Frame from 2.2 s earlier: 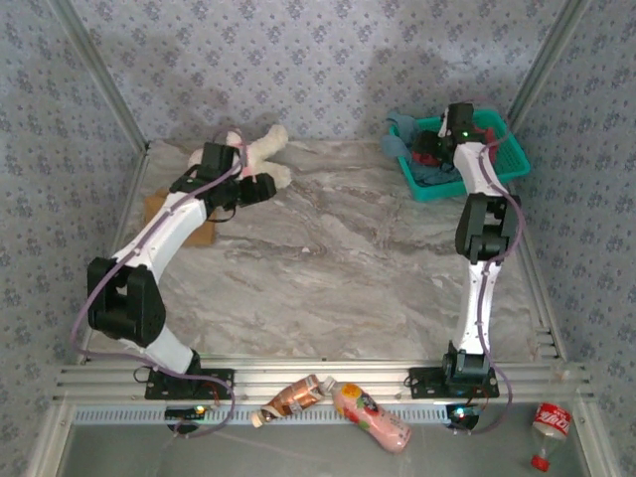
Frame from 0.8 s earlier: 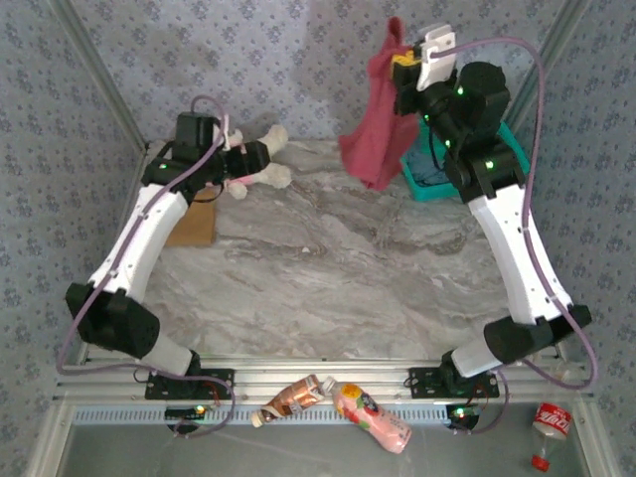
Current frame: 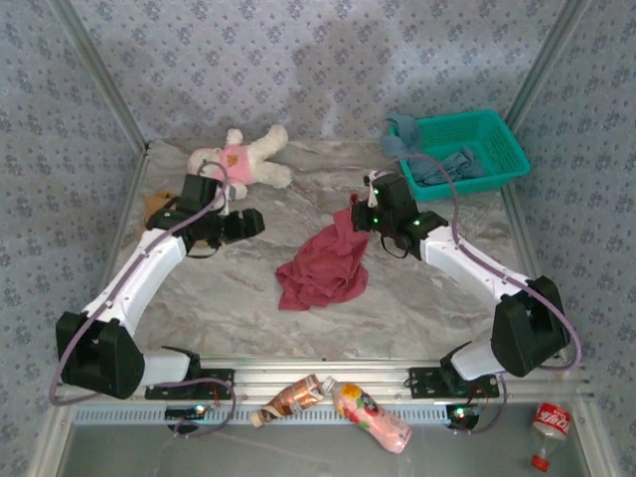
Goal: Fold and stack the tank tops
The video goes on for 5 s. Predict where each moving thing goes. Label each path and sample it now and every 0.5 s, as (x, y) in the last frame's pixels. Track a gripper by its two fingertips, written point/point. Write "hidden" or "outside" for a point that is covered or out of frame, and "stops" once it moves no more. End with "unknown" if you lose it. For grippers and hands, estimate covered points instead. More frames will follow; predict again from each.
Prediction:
red tank top: (326, 262) (329, 265) (331, 265) (331, 265) (330, 264) (331, 253) (330, 212) (306, 204) (315, 225) (323, 245) (327, 253)
robot's left gripper: (235, 234)/(260, 225) (275, 257)/(300, 256) (293, 259)/(311, 261) (301, 258)/(301, 258) (300, 251)/(300, 251) (292, 232)/(292, 232) (250, 164)/(250, 164) (179, 155)/(179, 155) (214, 121)/(214, 121) (287, 166)/(293, 172) (275, 182)/(292, 192)
robot's right gripper: (354, 211)/(357, 211) (387, 226)/(405, 229) (366, 250)/(385, 250) (362, 217)/(380, 216) (370, 225)/(378, 223) (386, 194)/(386, 194) (395, 137)/(395, 136) (394, 141)/(394, 140) (383, 121)/(384, 121) (373, 181)/(377, 178) (378, 203)/(396, 199)

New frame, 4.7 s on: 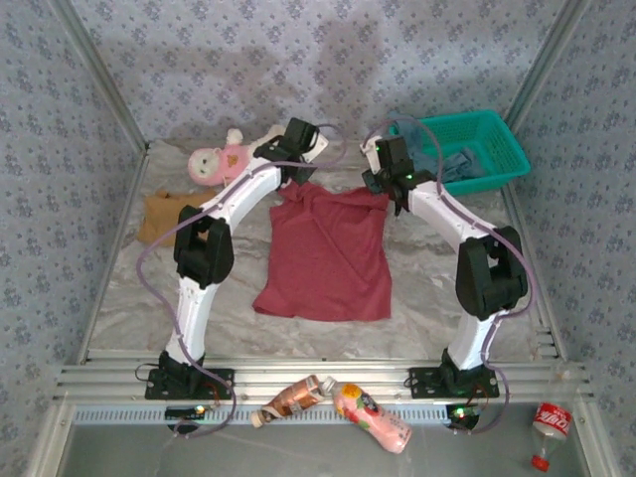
red tank top: (327, 253) (327, 253) (327, 253) (327, 253) (328, 252) (329, 248) (329, 243) (332, 213) (335, 182) (350, 127) (322, 239)
robot's left gripper: (292, 158)/(303, 169) (256, 240)/(275, 244) (244, 300)/(263, 298) (257, 298)/(273, 294) (261, 305)/(277, 301) (268, 311)/(273, 309) (259, 273)/(259, 273) (227, 176)/(227, 176) (248, 98)/(248, 98) (252, 100)/(252, 100) (236, 270)/(236, 270)
robot's right gripper: (372, 177)/(384, 170) (373, 252)/(391, 250) (374, 302)/(390, 302) (388, 311)/(396, 311) (391, 308)/(393, 308) (393, 309)/(395, 309) (395, 278)/(395, 278) (397, 187)/(398, 187) (416, 104)/(417, 104) (419, 119)/(419, 118) (384, 285)/(385, 285)

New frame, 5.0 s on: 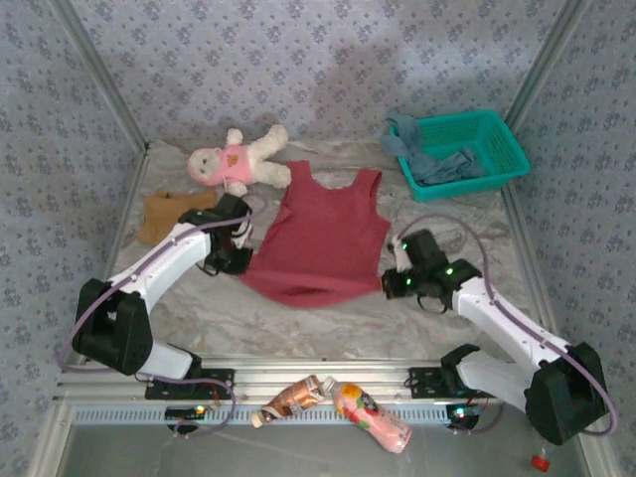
red tank top: (322, 238) (321, 253) (320, 261) (319, 261) (317, 265) (313, 271) (313, 276) (315, 279) (326, 285) stops
robot's left gripper: (236, 268)/(236, 269) (235, 296)/(236, 296) (223, 314)/(237, 314) (256, 295)/(267, 292) (239, 310)/(252, 307) (227, 282)/(242, 282) (239, 293)/(255, 291) (246, 275)/(260, 277) (262, 249)/(275, 253) (252, 227)/(266, 230) (242, 233)/(256, 231)
robot's right gripper: (385, 283)/(385, 283) (377, 321)/(380, 321) (384, 333)/(396, 333) (354, 288)/(365, 289) (352, 318)/(362, 317) (352, 258)/(365, 258) (353, 244)/(364, 244) (371, 276)/(383, 277) (373, 312)/(387, 315) (361, 241)/(378, 241) (347, 220)/(361, 216)

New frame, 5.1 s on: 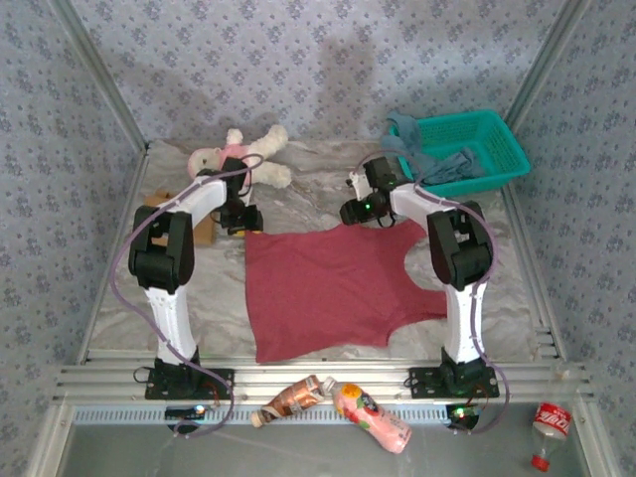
robot's left gripper: (245, 234)/(257, 232) (251, 234)/(257, 233) (254, 229)/(254, 229) (253, 227)/(253, 227) (255, 249)/(255, 249) (253, 270)/(253, 270) (251, 283)/(260, 282) (256, 268)/(269, 266) (263, 277)/(276, 275) (263, 280)/(276, 280) (262, 282)/(275, 282)
robot's right gripper: (345, 218)/(358, 214) (344, 219)/(354, 217) (346, 216)/(348, 215) (352, 217)/(353, 217) (359, 236)/(360, 236) (360, 248)/(361, 247) (361, 260)/(371, 258) (383, 217)/(398, 219) (395, 218)/(409, 221) (405, 222)/(407, 222) (423, 238)/(423, 238)

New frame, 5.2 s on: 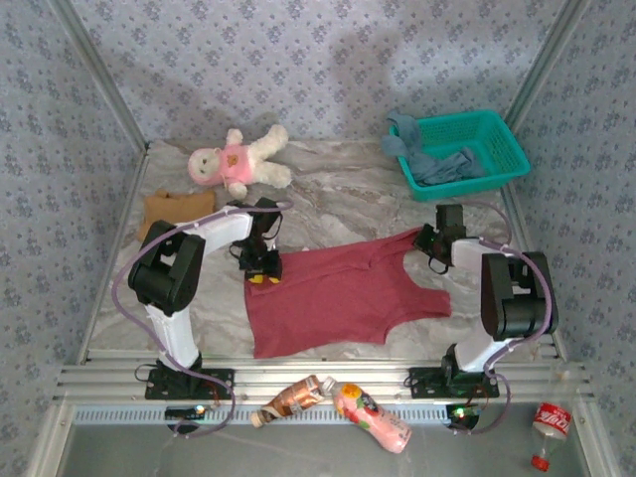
red tank top: (332, 296) (332, 296) (332, 296) (330, 294) (327, 287) (324, 281) (322, 275) (322, 274) (322, 274) (323, 274) (327, 270)
robot's left gripper: (262, 282)/(275, 282) (261, 282)/(274, 282) (260, 278)/(273, 278) (257, 281)/(270, 280) (254, 264)/(266, 264) (243, 250)/(257, 251) (229, 314)/(246, 309) (234, 327)/(249, 319) (237, 325)/(245, 321) (242, 312)/(242, 312) (244, 299)/(244, 299)
robot's right gripper: (423, 241)/(424, 242) (425, 241)/(431, 246) (421, 222)/(426, 225) (410, 227)/(413, 229) (409, 225)/(413, 227) (391, 213)/(402, 215) (344, 292)/(358, 285) (344, 319)/(357, 308) (349, 324)/(359, 316) (356, 320)/(358, 318) (352, 300)/(355, 299)

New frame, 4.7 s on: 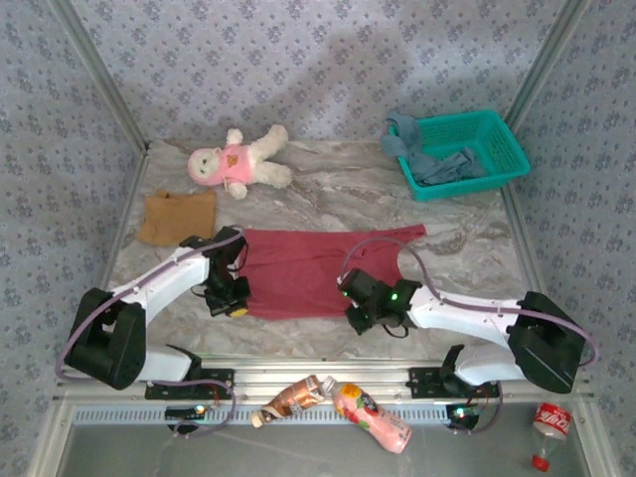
robot's left gripper: (241, 312)/(241, 312) (245, 291)/(245, 291) (251, 277)/(251, 277) (247, 271)/(256, 268) (248, 283)/(258, 278) (251, 287)/(253, 287) (244, 297)/(244, 297) (231, 310)/(234, 309) (232, 287)/(243, 283) (241, 283)/(249, 280) (247, 282)/(247, 282)
robot's right gripper: (356, 314)/(357, 313) (353, 292)/(355, 291) (357, 282)/(359, 281) (354, 272)/(358, 271) (354, 268)/(363, 266) (358, 276)/(368, 274) (356, 277)/(362, 275) (355, 276)/(358, 275) stops

